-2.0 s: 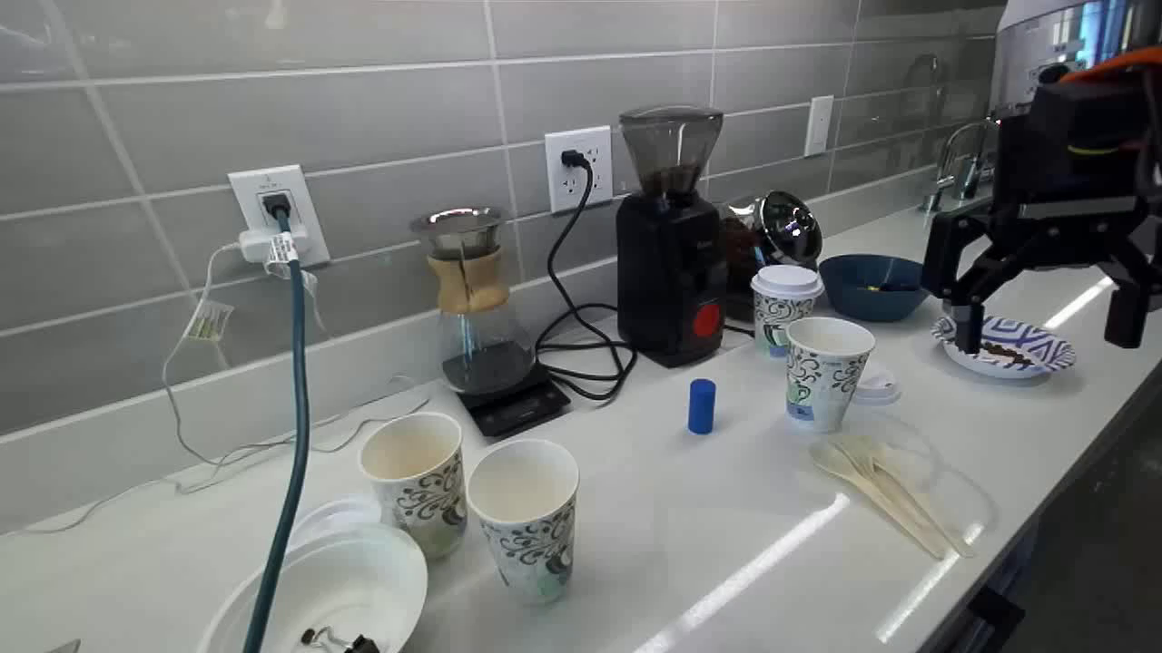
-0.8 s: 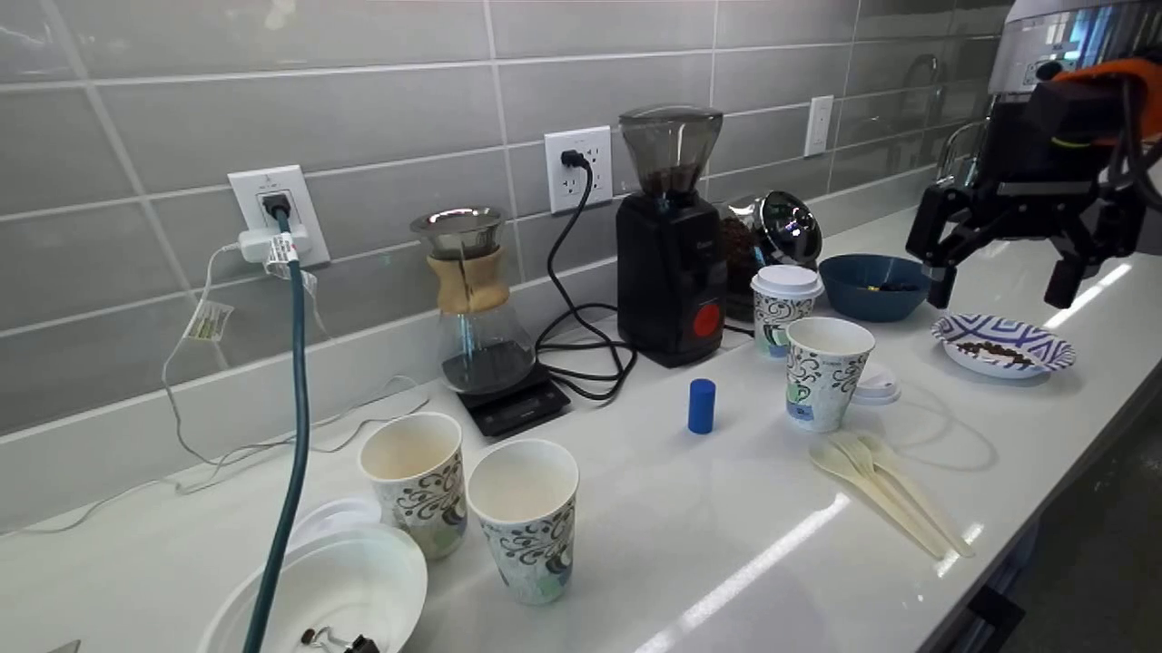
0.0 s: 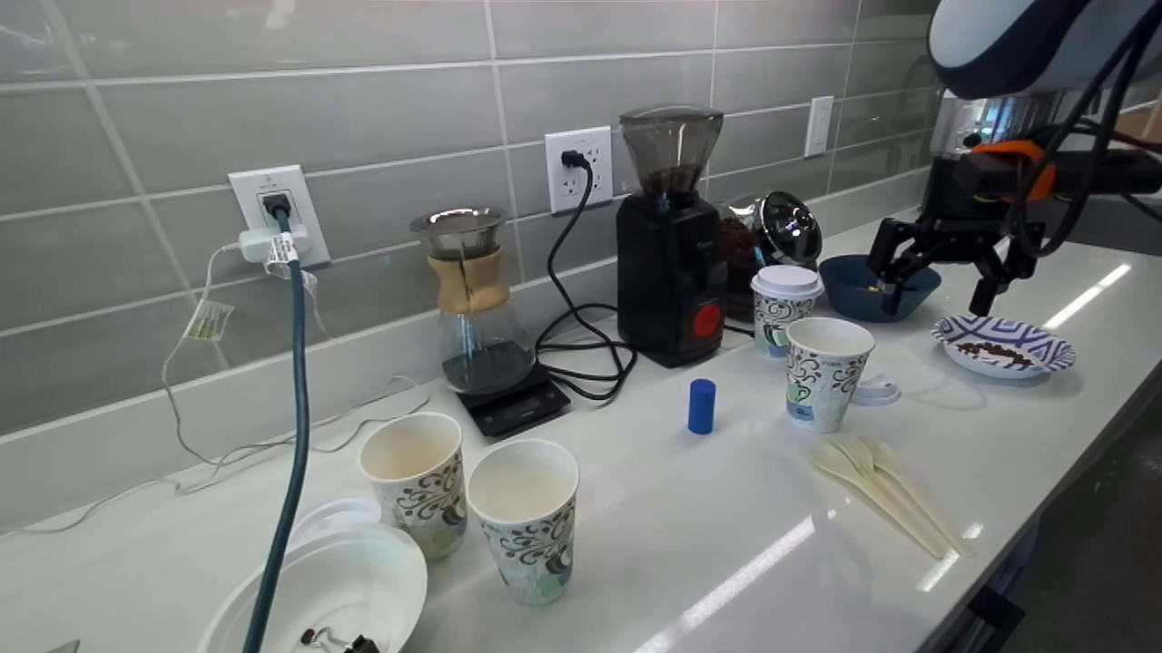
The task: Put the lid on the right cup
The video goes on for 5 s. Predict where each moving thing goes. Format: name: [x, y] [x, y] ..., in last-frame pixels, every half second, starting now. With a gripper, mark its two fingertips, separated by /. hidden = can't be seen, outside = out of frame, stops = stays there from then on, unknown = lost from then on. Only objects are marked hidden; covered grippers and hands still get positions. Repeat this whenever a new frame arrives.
white plastic cup lid: [868, 383] [868, 383] [868, 383] [868, 383] [868, 383] [868, 383] [868, 383] [866, 380] [864, 371] [868, 359] [882, 338]
gripper: [977, 314]/[894, 314] [940, 338]/[863, 337] [924, 355]/[851, 354] [915, 362]/[842, 358] [905, 366]/[833, 360] [898, 372]/[828, 366] [895, 376]/[825, 370] [889, 376]/[831, 371] [884, 373]/[839, 369] [891, 358]/[840, 354] [905, 347]/[855, 342]

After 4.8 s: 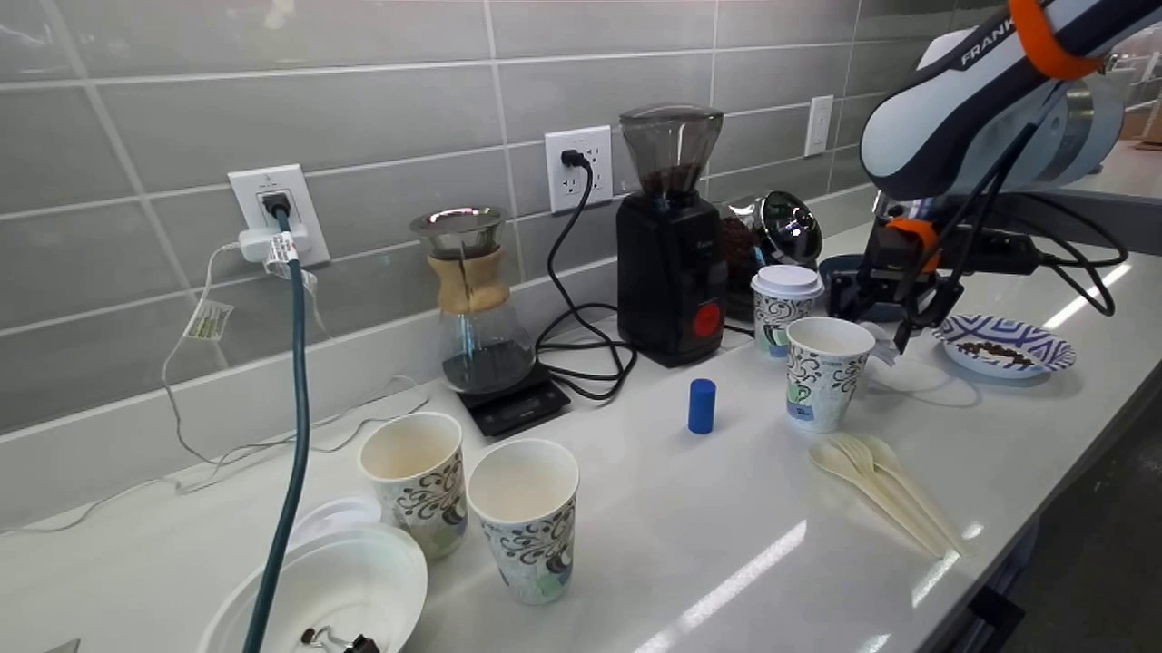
white plastic cup lid: [873, 345] [895, 328] [915, 301] [889, 302] [864, 308] [855, 317] [857, 324] [855, 326] [846, 329] stops
gripper: [895, 351]/[847, 346] [920, 337]/[868, 331] [942, 311]/[884, 304] [918, 296]/[860, 291] [886, 315]/[827, 312] [883, 319]/[816, 317] [886, 319]/[817, 317] [887, 318]/[814, 316] [877, 316]/[805, 315] [863, 319]/[792, 319] [869, 309]/[790, 310]

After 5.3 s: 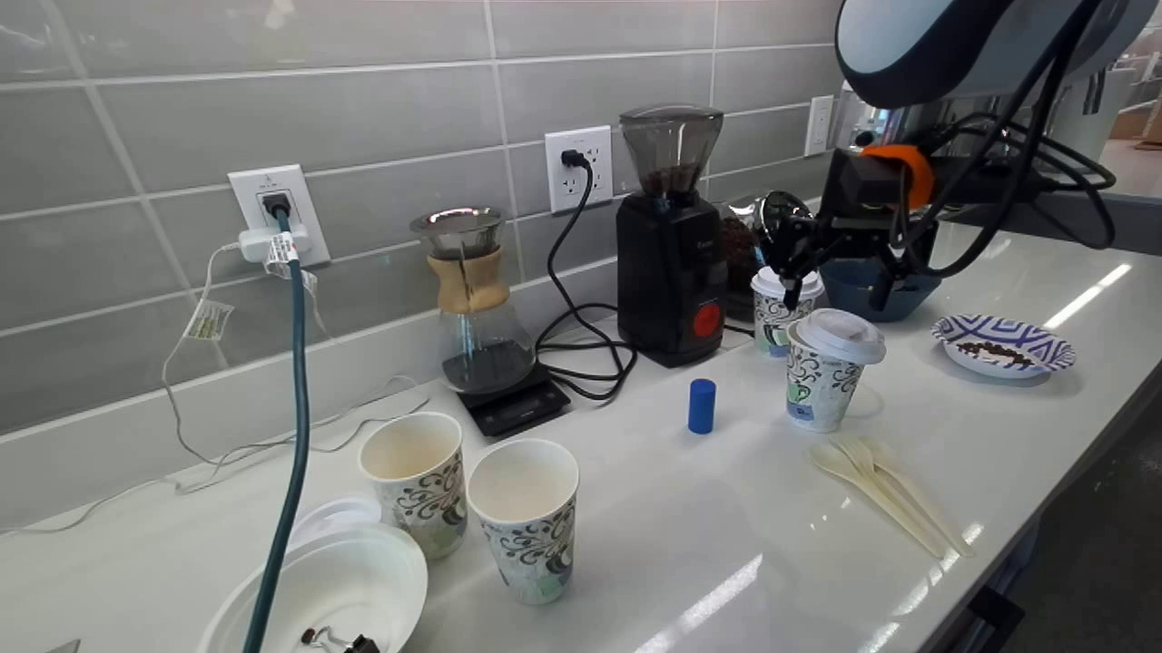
gripper: [873, 307]/[794, 307] [870, 311]/[793, 307] [890, 318]/[811, 313] [899, 324]/[823, 315] [894, 331]/[822, 319] [887, 334]/[816, 320] [884, 340]/[813, 326] [873, 339]/[803, 323] [871, 335]/[802, 319] [872, 328]/[802, 312] [879, 322]/[808, 308]

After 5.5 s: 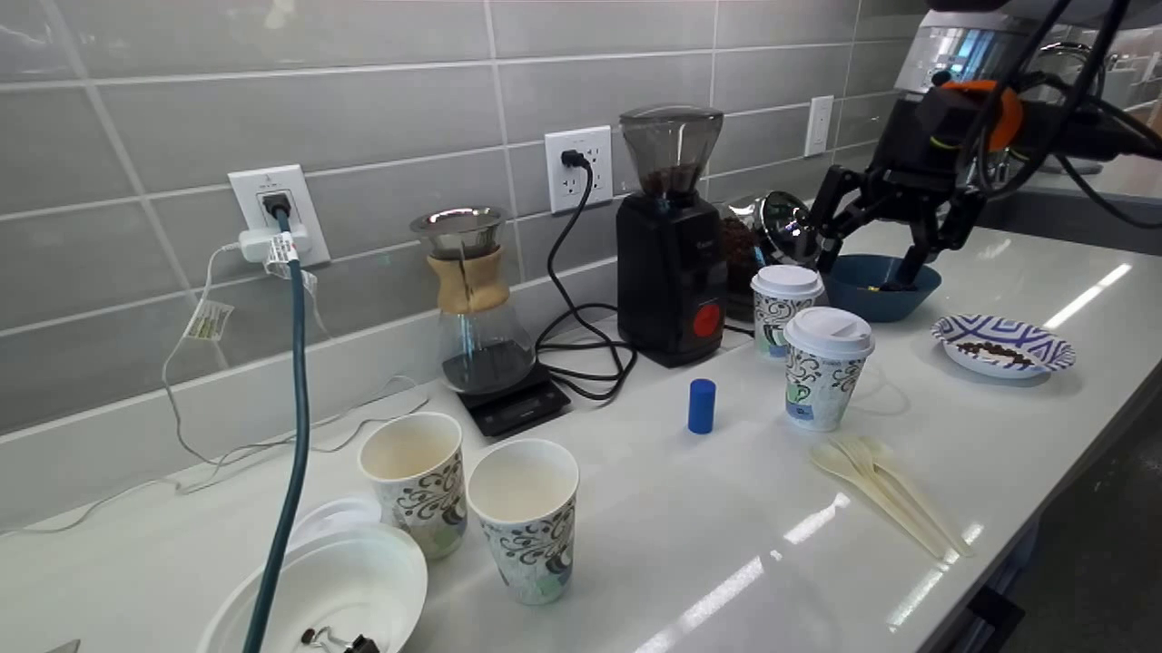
gripper: [901, 282]/[827, 272] [851, 292]/[819, 288] [824, 303]/[823, 303] [826, 308]/[826, 308] [829, 314]/[828, 314] [830, 316]/[830, 316] [826, 306]/[825, 306] [842, 287]/[822, 285] [872, 307]/[805, 303] [874, 320]/[816, 320] [872, 315]/[811, 316]

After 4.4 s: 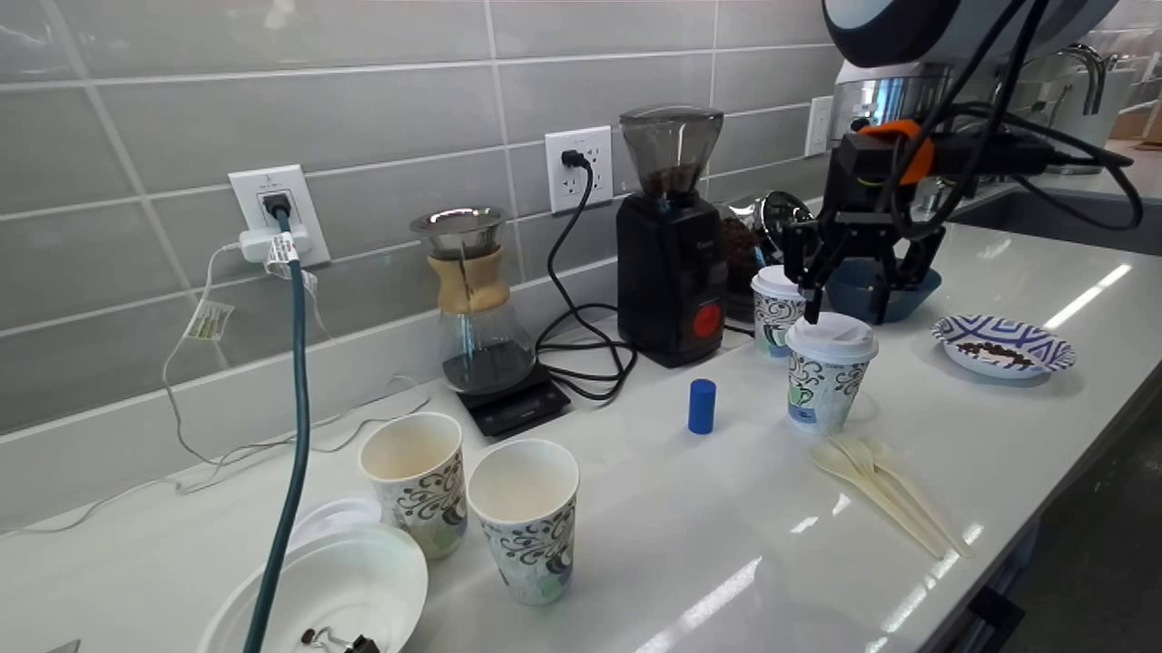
gripper: [874, 322]/[815, 321] [872, 315]/[812, 316] [866, 319]/[809, 320] [870, 329]/[810, 330] [868, 329]/[812, 330] [873, 345]/[813, 347] [875, 353]/[819, 356] [875, 343]/[817, 346] [877, 315]/[816, 318] stops

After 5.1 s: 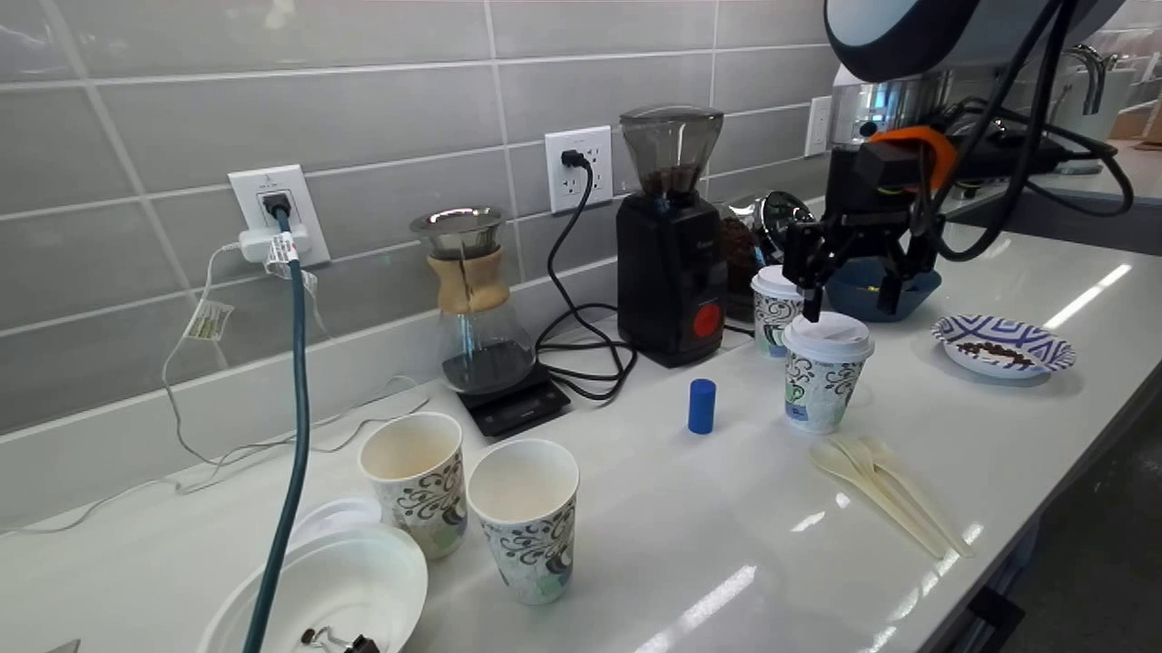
gripper: [885, 312]/[815, 319] [882, 322]/[810, 332] [881, 326]/[809, 337] [881, 333]/[809, 344] [879, 337]/[807, 349] stops

